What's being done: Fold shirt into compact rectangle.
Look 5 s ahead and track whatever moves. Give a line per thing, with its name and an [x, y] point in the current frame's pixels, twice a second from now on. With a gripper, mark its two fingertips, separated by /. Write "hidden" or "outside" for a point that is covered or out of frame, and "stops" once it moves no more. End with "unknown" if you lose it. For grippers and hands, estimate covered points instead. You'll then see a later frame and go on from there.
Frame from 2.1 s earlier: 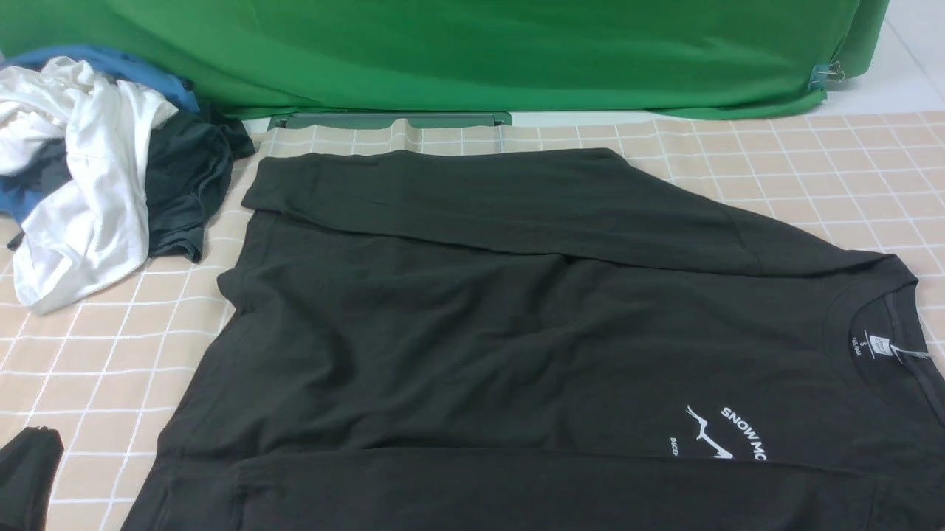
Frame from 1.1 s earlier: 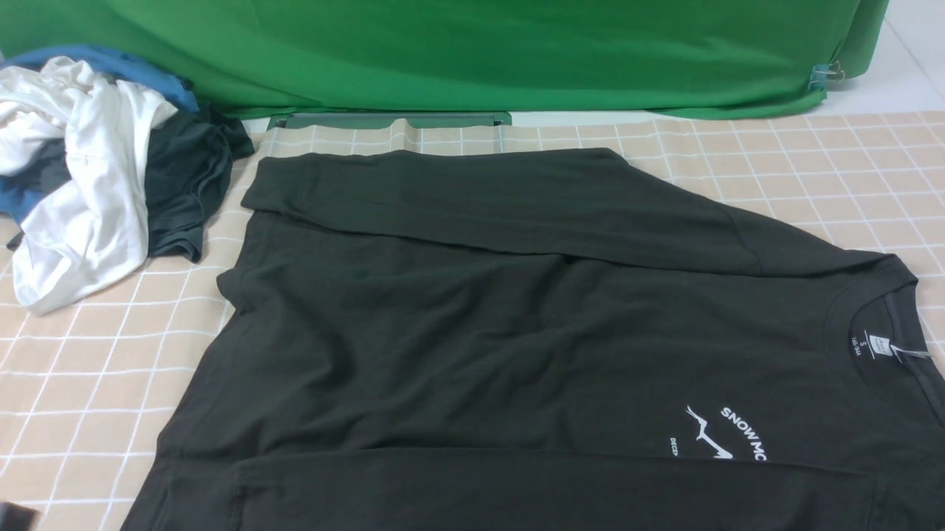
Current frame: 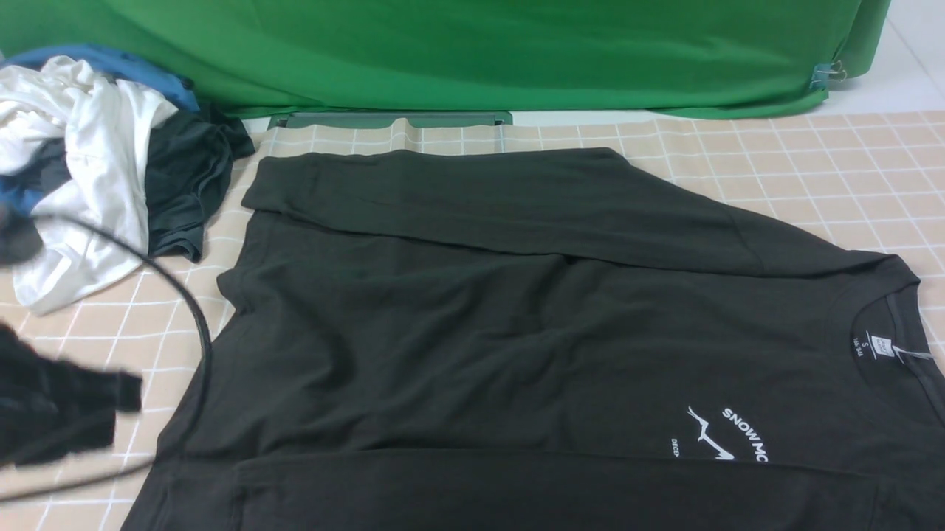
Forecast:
robot's left gripper: [92, 419]/[96, 419] [124, 513]/[128, 513] [153, 475]/[200, 486] [170, 495]/[212, 506] [175, 513]/[179, 514] [154, 360]/[158, 361] [186, 240]/[191, 241] [180, 235]/[213, 240] [193, 381]/[195, 381] [175, 471]/[178, 471] [179, 475]/[181, 475]
robot's right gripper: outside outside [804, 312]/[809, 310] [800, 305]/[805, 303] [796, 303]/[800, 301] [797, 270]/[802, 268] [797, 269]/[803, 267] [801, 342]/[809, 339] outside/[713, 506] outside outside

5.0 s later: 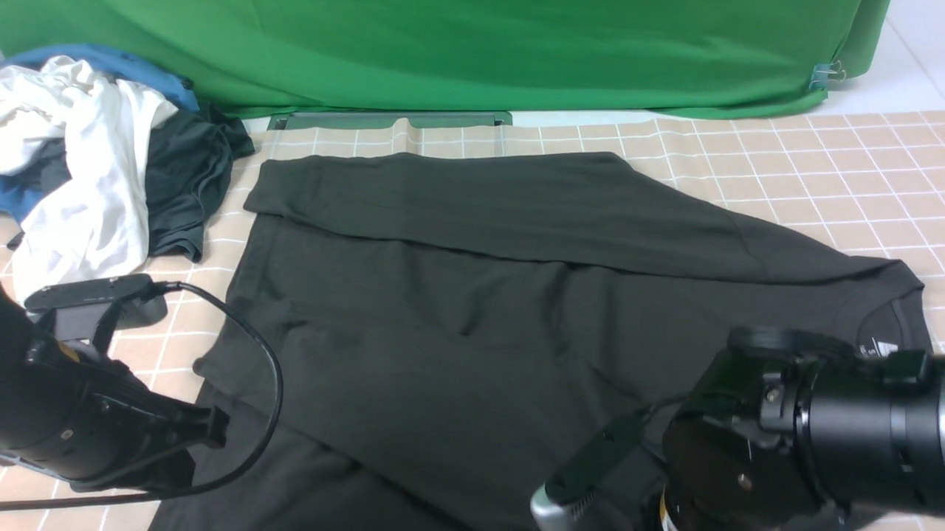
dark long-sleeve shirt: [540, 364] [550, 374] [551, 376] [551, 376] [551, 376] [549, 374] [549, 377] stops
robot's left gripper: [179, 475]/[181, 475] [178, 421]/[180, 421] [212, 186]/[219, 185] [241, 195]/[286, 190] [266, 216]/[275, 215] [251, 170]/[254, 169] [232, 160]/[236, 160] [197, 373]/[202, 373] [193, 383]/[228, 381] [153, 516]/[175, 518] outside
robot's right gripper: outside outside outside [782, 493]/[786, 489] [782, 493]/[786, 490] [779, 491]/[783, 488] [793, 447]/[797, 444] [787, 427]/[792, 423] [810, 384]/[816, 380] [881, 385]/[886, 383] [845, 373]/[849, 371]

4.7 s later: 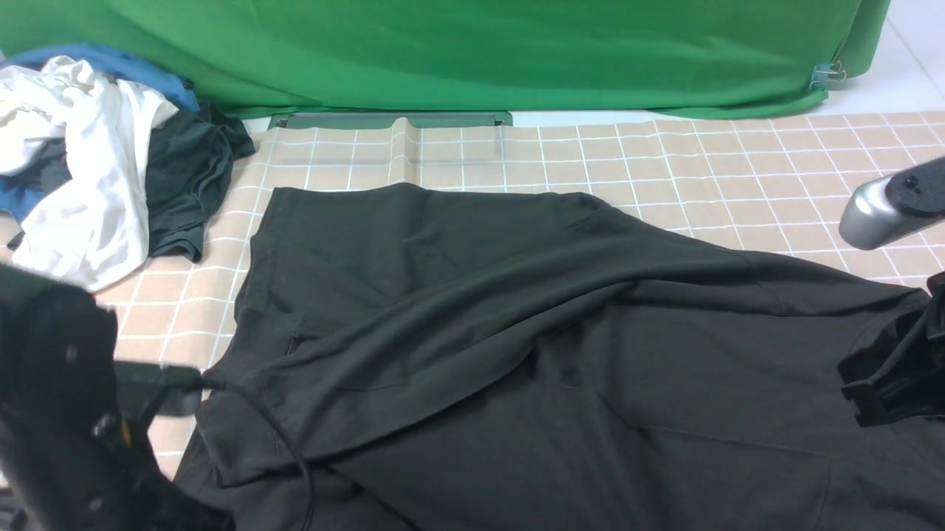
robot's right gripper: [854, 376]/[859, 374] [845, 373]/[849, 370] [849, 381]/[853, 379] [851, 519]/[856, 512] outside outside/[754, 521] outside/[742, 508] outside/[735, 500] outside/[736, 501] outside/[752, 530] outside

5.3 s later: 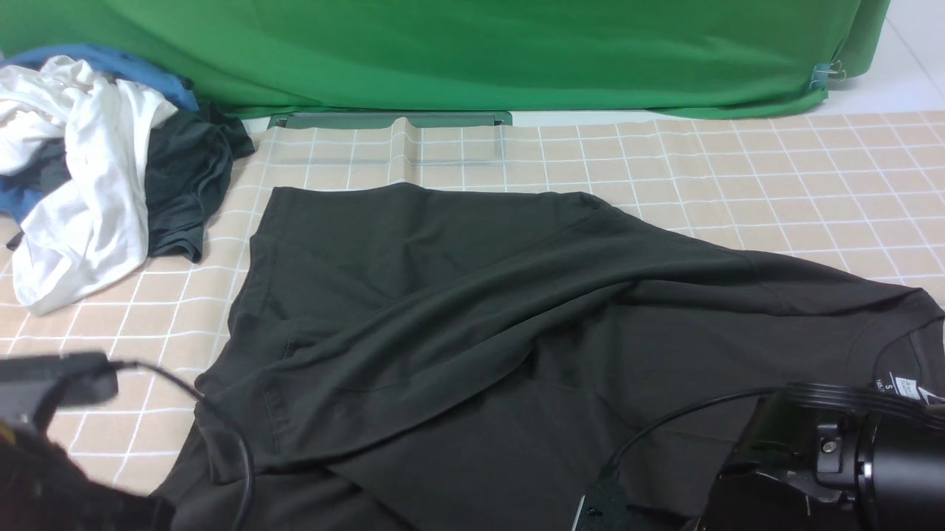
dark long-sleeve shirt: [548, 383] [573, 358] [555, 282] [555, 286] [555, 285] [555, 285] [555, 285] [554, 286] [551, 290] stops
robot's left gripper: outside [161, 285]/[164, 285] [266, 134]/[268, 134] [288, 159]/[295, 158] [256, 116]/[268, 117] [274, 203]/[276, 203] [261, 254]/[304, 258] [283, 266]/[286, 267] [250, 254]/[254, 254] [225, 254]/[244, 257] [266, 169]/[310, 172]
robot's right gripper: outside [692, 441]/[695, 429] [708, 201]/[713, 194] [657, 199]/[673, 183] [787, 134]/[793, 131] [845, 259]/[848, 259] [778, 246]/[781, 245] [756, 245]/[759, 244] [758, 249]/[761, 248] [793, 239]/[824, 220] [802, 224]/[843, 209]

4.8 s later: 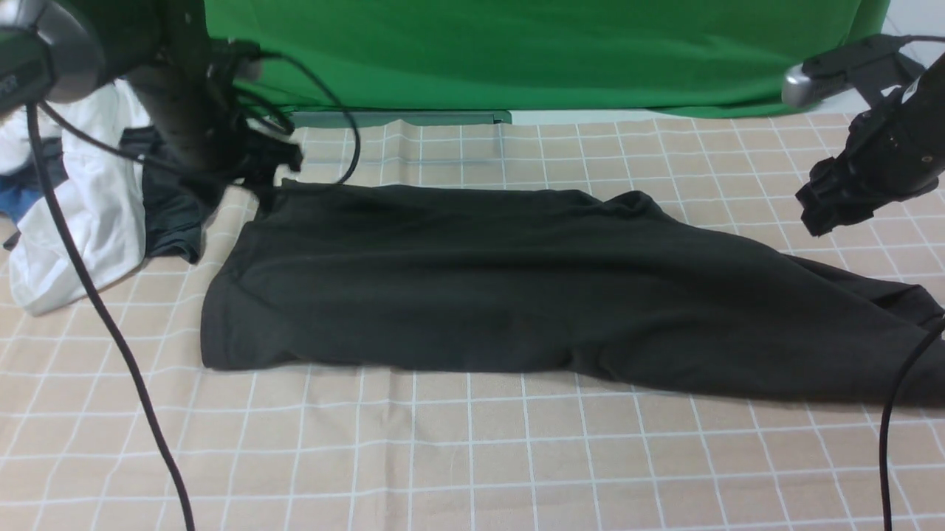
dark long-sleeve shirt: [549, 292] [549, 292] [549, 292] [526, 274] [529, 280] [531, 281] [543, 277] stops
robot's left gripper: [225, 199]/[271, 204] [267, 167]/[309, 174] [309, 200]/[314, 200] [254, 144]/[257, 144] [243, 148]/[270, 149] [312, 272]/[313, 273] [313, 286]/[314, 286] [310, 282]/[312, 283] [312, 236]/[314, 236] [307, 249]/[309, 249] [307, 249]/[309, 249]
robot's right gripper: [807, 225]/[848, 208] [801, 227]/[842, 211] [801, 226]/[843, 212] [801, 227]/[843, 212] [785, 228]/[831, 212] [740, 278]/[758, 271] [755, 216]/[759, 214] [780, 227]/[809, 213] [664, 120]/[675, 118] [587, 201]/[614, 190] [591, 201]/[609, 192]

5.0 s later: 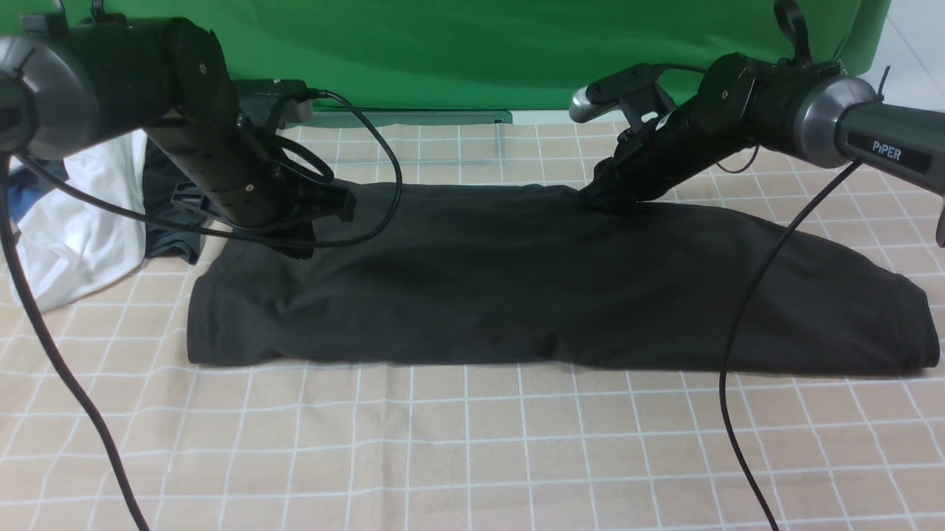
dark long-sleeve shirt: [545, 280] [545, 277] [545, 277] [545, 277] [545, 277] [545, 277] [583, 274] [571, 267] [501, 260] [460, 268] [453, 274]
robot's left gripper: [307, 249]/[309, 249] [307, 249]/[309, 249] [290, 236]/[292, 236] [255, 322]/[257, 322] [192, 329]/[194, 329] [181, 251]/[184, 250] [173, 246]/[176, 246] [178, 246]/[180, 246] [200, 231]/[203, 231] stops
robot's right gripper: [591, 201]/[609, 192] [594, 159]/[600, 156] [585, 155]/[616, 140] [805, 140]/[808, 139] [910, 275]/[940, 276] [864, 312]/[932, 317] [934, 279]/outside [892, 144]/[904, 144] [505, 126]/[515, 126] [325, 198]/[336, 198] [313, 217]/[351, 214]

